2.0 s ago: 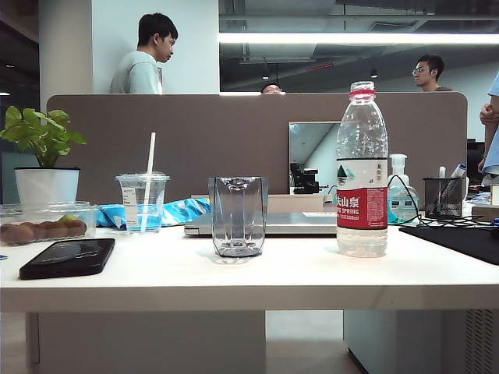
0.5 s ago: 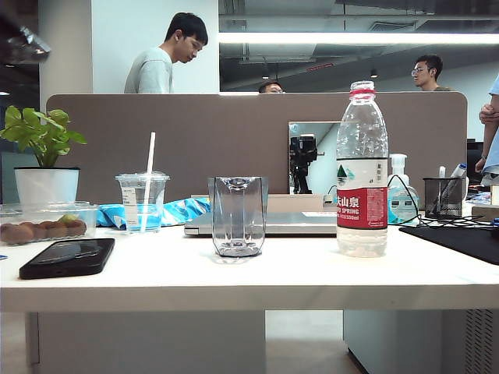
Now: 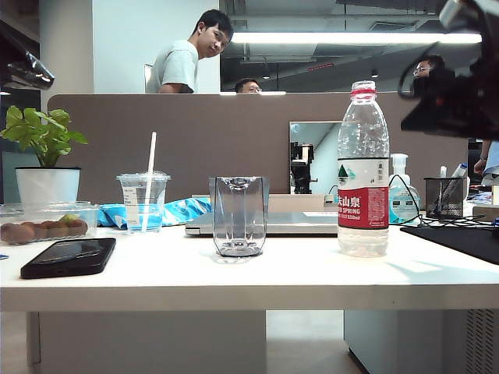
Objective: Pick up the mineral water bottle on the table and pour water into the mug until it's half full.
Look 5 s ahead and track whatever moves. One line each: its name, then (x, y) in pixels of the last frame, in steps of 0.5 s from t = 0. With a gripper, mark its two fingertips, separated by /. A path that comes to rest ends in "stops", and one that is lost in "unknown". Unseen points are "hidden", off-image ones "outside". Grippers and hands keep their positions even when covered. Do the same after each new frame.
clear water bottle with red label: (363, 171) (363, 171) (362, 171) (352, 170) (351, 137) (328, 148) (330, 156) (332, 162) (332, 163) (331, 157) (331, 157)
robot's left gripper: (52, 84)/(52, 84) (46, 94)/(46, 94) (45, 97)/(45, 96) (42, 100)/(42, 99) (44, 95)/(44, 95) (45, 92)/(46, 92) (45, 92)/(46, 92) (45, 92)/(46, 92) (45, 92)/(46, 92) (45, 92)/(46, 92) (43, 98)/(43, 97)
robot's right gripper: (404, 126)/(428, 129) (367, 179)/(419, 181) (339, 191)/(387, 194) (333, 185)/(353, 184) (338, 153)/(355, 136) (330, 168)/(336, 143) (336, 174)/(338, 148) (338, 182)/(338, 154) (340, 182)/(337, 153) (339, 175)/(335, 146) (340, 174)/(334, 145)

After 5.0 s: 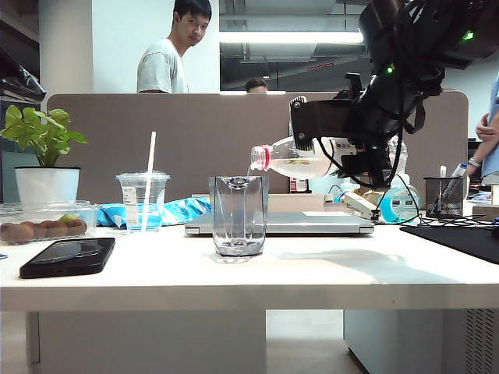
clear water bottle with red label: (331, 157) (334, 154) (336, 151) (336, 146) (335, 137) (335, 136) (333, 138) (329, 141) (336, 143) (337, 160) (337, 170)
robot's right gripper: (341, 174)/(335, 144) (344, 167)/(336, 137) (347, 166)/(339, 136) (349, 163)/(341, 133) (346, 150)/(338, 121) (345, 151)/(338, 121) (341, 155)/(338, 126) (320, 169)/(333, 145) (326, 164)/(354, 160) (318, 177)/(347, 179) (315, 183)/(343, 185)

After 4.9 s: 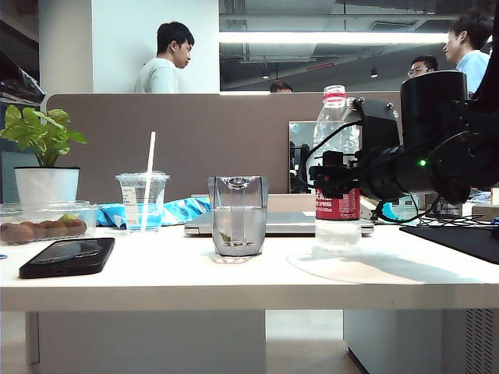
robot's left gripper: (42, 99)/(43, 99) (42, 99)/(43, 99) (39, 103)/(39, 102) (17, 42)/(17, 42) outside outside outside stops
robot's right gripper: (316, 181)/(345, 183) (315, 184)/(343, 186) (307, 185)/(347, 188) (304, 192)/(348, 191) (314, 190)/(360, 186) (343, 167)/(396, 164) (404, 95)/(405, 95) (399, 44)/(400, 44) (395, 46)/(396, 47) outside outside

